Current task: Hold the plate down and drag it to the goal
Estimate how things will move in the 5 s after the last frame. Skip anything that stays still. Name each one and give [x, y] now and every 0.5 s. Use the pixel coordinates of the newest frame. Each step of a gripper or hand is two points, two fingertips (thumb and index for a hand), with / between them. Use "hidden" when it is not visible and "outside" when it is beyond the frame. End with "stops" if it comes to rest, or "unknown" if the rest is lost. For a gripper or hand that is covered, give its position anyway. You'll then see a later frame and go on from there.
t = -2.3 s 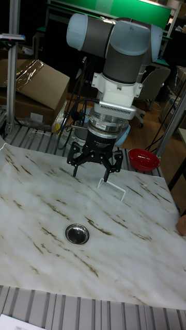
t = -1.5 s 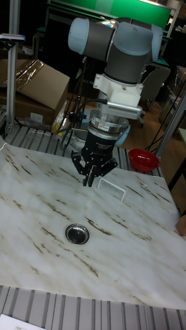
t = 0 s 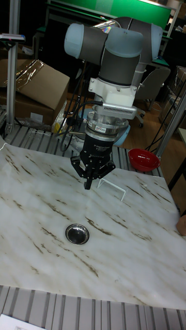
small round metal plate: [77, 234] [77, 234] [77, 234] [77, 234] [77, 234] [77, 234] [77, 234] [77, 234] [77, 234] [78, 234] [83, 234]
white miniature soccer goal: [112, 188] [112, 188] [112, 188] [112, 188] [112, 188] [112, 188] [112, 188] [115, 190] [123, 199] [134, 212] [135, 214]
black two-finger gripper: [86, 189]/[88, 189] [87, 189]/[90, 189] [87, 196]/[90, 196] [87, 207]/[89, 207] [86, 218]/[88, 219] [79, 221]/[81, 221] [72, 235]/[75, 236] [68, 247]/[71, 247] [67, 251]/[70, 251] [65, 248]/[67, 249] [68, 242]/[70, 243]
human hand: [181, 233]/[177, 226] [181, 233]/[177, 226] [181, 233]/[177, 226] [181, 233]/[177, 226] [181, 233]/[177, 226] [141, 190]/[132, 179] [133, 195]/[116, 176] [130, 200]/[108, 177] [137, 210]/[114, 186] [149, 224]/[126, 198] [150, 227]/[126, 199]

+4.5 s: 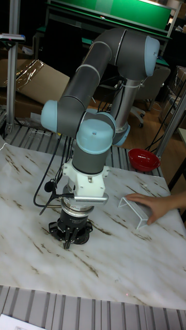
small round metal plate: [78, 234] [83, 234] [87, 235] [91, 234] [96, 234] [103, 235] [111, 236] [117, 236] [120, 235] [123, 234] [126, 234]
white miniature soccer goal: [134, 212] [135, 214] [135, 216] [133, 221] [132, 225] [131, 226] [130, 228] stops
black two-finger gripper: [65, 248]/[67, 249] [68, 242]/[70, 243] [71, 239]/[73, 239] [75, 237]/[77, 238] [80, 236]/[82, 237] [88, 238]/[90, 238] [96, 239]/[98, 239] [101, 239]/[104, 239] [104, 237]/[106, 237] [102, 232]/[105, 232] [94, 224]/[97, 224]
human hand: [149, 224]/[126, 198] [150, 227]/[126, 199] [150, 230]/[127, 201] [148, 235]/[126, 206] [146, 240]/[126, 210] [145, 242]/[125, 212] [144, 244]/[124, 213] [143, 245]/[124, 215] stops

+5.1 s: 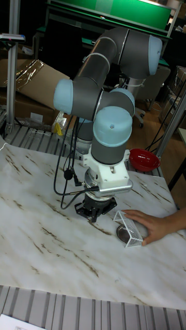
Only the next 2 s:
black two-finger gripper: [93, 222]/[95, 222] [78, 222]/[81, 222] [64, 221]/[67, 222] [64, 227]/[66, 228] [64, 231]/[66, 231]
human hand: [143, 245]/[124, 215] [152, 242]/[140, 222] [161, 238]/[155, 229] [172, 252]/[166, 243] [179, 260]/[173, 252]

